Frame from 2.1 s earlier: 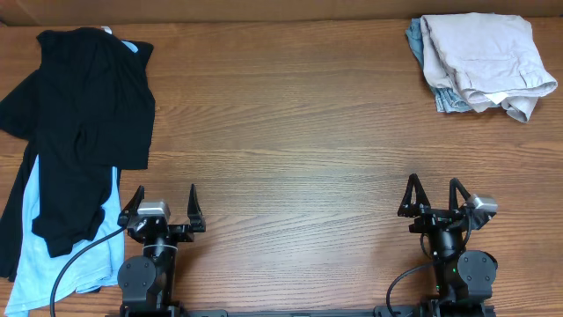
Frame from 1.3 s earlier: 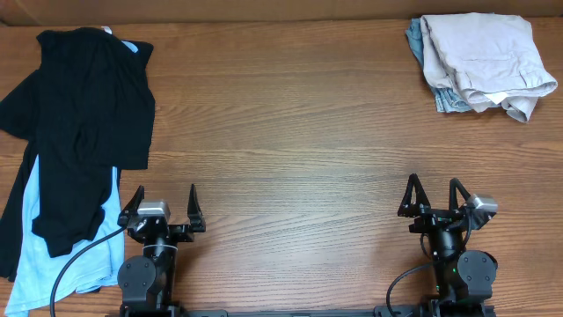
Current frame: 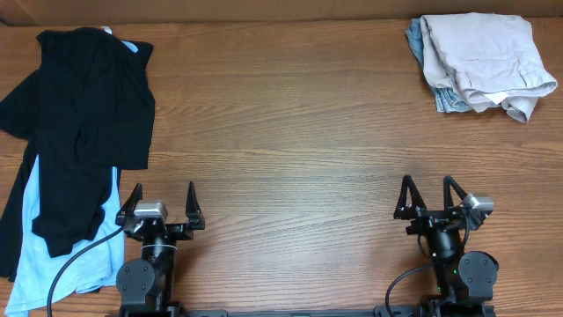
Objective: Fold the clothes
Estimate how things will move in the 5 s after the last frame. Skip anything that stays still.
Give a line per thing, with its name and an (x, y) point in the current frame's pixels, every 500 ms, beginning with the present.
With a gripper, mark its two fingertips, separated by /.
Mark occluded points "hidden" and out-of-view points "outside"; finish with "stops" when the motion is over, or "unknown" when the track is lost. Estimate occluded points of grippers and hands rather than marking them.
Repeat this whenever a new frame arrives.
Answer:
black t-shirt: (90, 130) (90, 130) (90, 130) (90, 130) (90, 130) (90, 129) (90, 128) (95, 126) (152, 127) (230, 132) (253, 141)
robot's left gripper: (141, 186)/(189, 183) (121, 172)/(175, 168) (115, 139)/(170, 134) (136, 116)/(186, 117) (113, 144)/(155, 137) (124, 161)/(156, 155) (145, 158)/(145, 158) (155, 103)/(155, 103) (236, 61)/(236, 61) (330, 92)/(330, 92) (381, 150)/(390, 156)
robot's right gripper: (407, 177)/(445, 178) (399, 177)/(439, 168) (400, 139)/(443, 138) (369, 118)/(402, 122) (364, 121)/(394, 126) (367, 126)/(395, 132) (368, 126)/(395, 132) (368, 127)/(394, 132) (375, 124)/(401, 131) (430, 120)/(453, 137) (468, 121)/(490, 143)

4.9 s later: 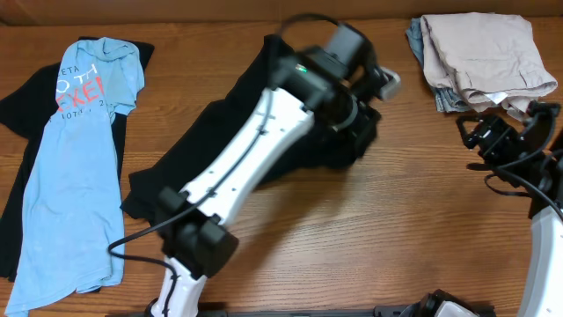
black t-shirt: (252, 138) (257, 150) (257, 150) (257, 150) (257, 150) (257, 150) (257, 150) (257, 150) (259, 145) (244, 131) (244, 133)
robot's left gripper: (372, 133)/(375, 135) (364, 135)/(395, 157) (276, 72)/(314, 87) (271, 57)/(300, 75) (289, 95)/(303, 108) (289, 99)/(299, 110) (291, 106)/(295, 112) (291, 103)/(291, 103) (235, 43)/(235, 43) (150, 12)/(160, 13) (154, 38)/(195, 35)
robot's right gripper: (458, 120)/(480, 141) (474, 121)/(496, 143) (393, 134)/(423, 144) (362, 154)/(393, 160) stops

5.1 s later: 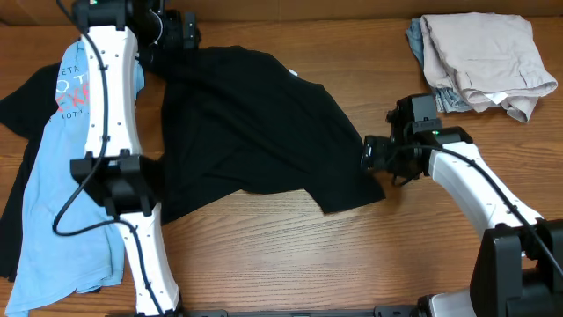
black t-shirt: (244, 133) (244, 133) (247, 134) (272, 140) (321, 147) (321, 147) (317, 147) (309, 145) (296, 140) stops
robot's left gripper: (160, 40)/(201, 36) (153, 30)/(200, 27) (141, 50)/(191, 46) (185, 53)/(233, 62) (238, 122)/(278, 137) (241, 171)/(274, 180) (249, 184)/(250, 184) (190, 110)/(190, 110) (139, 81)/(183, 84) (132, 40)/(187, 43) (177, 112)/(231, 115)
robot's right gripper: (361, 160)/(392, 167) (366, 186)/(387, 192) (373, 181)/(376, 182) (421, 163)/(421, 163) (461, 170)/(461, 170) stops

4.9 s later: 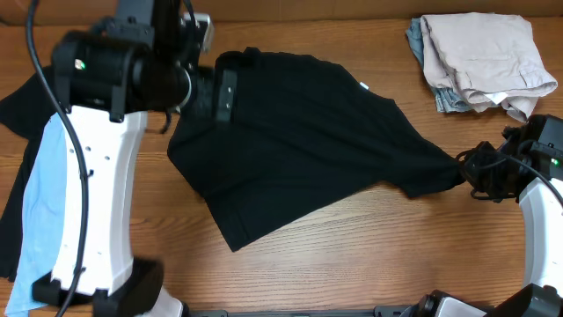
black t-shirt: (293, 139) (293, 139) (293, 139) (293, 139) (295, 138) (302, 124) (302, 99) (278, 113) (285, 100) (321, 23) (337, 30)
robot's left gripper: (177, 90)/(232, 96) (205, 190)/(252, 192) (217, 235)/(255, 238) (225, 242)/(253, 243) (242, 245)/(242, 245) (211, 161)/(211, 161) (126, 34)/(126, 34) (19, 55)/(20, 55) outside outside (138, 19)/(138, 19)
robot's right gripper: (461, 168)/(462, 168) (463, 165)/(463, 165) (462, 165)/(463, 166) (462, 165)/(463, 166) (462, 165)/(463, 166) (471, 145)/(471, 145) (505, 98)/(505, 98) outside outside outside outside

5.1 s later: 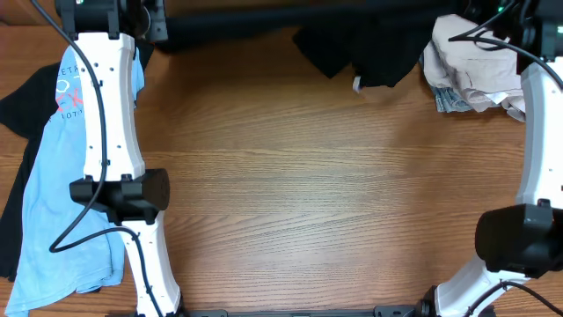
black t-shirt: (339, 37) (322, 65) (305, 93) (289, 122) (323, 41) (339, 22) (298, 54) (294, 81) (292, 126) (280, 148) (278, 138)
robot's left gripper: (142, 31)/(143, 31) (117, 6)/(117, 6) (14, 18)/(15, 18) outside outside outside (161, 56)/(161, 56) (172, 107)/(172, 107) (162, 174)/(162, 174) (173, 228)/(173, 228) (161, 217)/(161, 217)
robot's right gripper: outside outside outside outside outside outside (437, 37)/(437, 37) (443, 83)/(443, 83) (439, 164)/(439, 164) (425, 218)/(425, 218) (426, 170)/(426, 170)

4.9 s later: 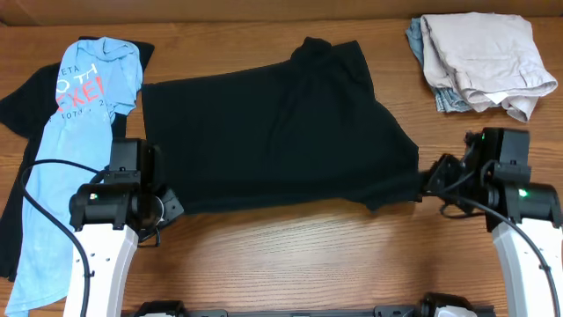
black t-shirt: (278, 138) (276, 134) (276, 129) (276, 126) (275, 125) (275, 125) (275, 125) (275, 125) (277, 126) (283, 131) (286, 134)
robot's left gripper: (163, 218)/(163, 218) (157, 199)/(157, 199) (155, 177)/(155, 177) (150, 159)/(154, 156) (129, 168)/(167, 147) (148, 193)/(187, 176) (163, 195)/(190, 183) (160, 196)/(184, 186) (151, 198)/(176, 187) (149, 206)/(178, 197) (149, 197)/(175, 189)
robot's right gripper: (427, 178)/(427, 178) (406, 141)/(406, 141) (399, 125)/(399, 125) (398, 112)/(399, 112) (379, 124)/(413, 136) (389, 157)/(413, 167) (388, 170)/(408, 178) (393, 170)/(402, 173) (402, 174)/(402, 175) (408, 192)/(408, 192) (417, 188)/(418, 189)

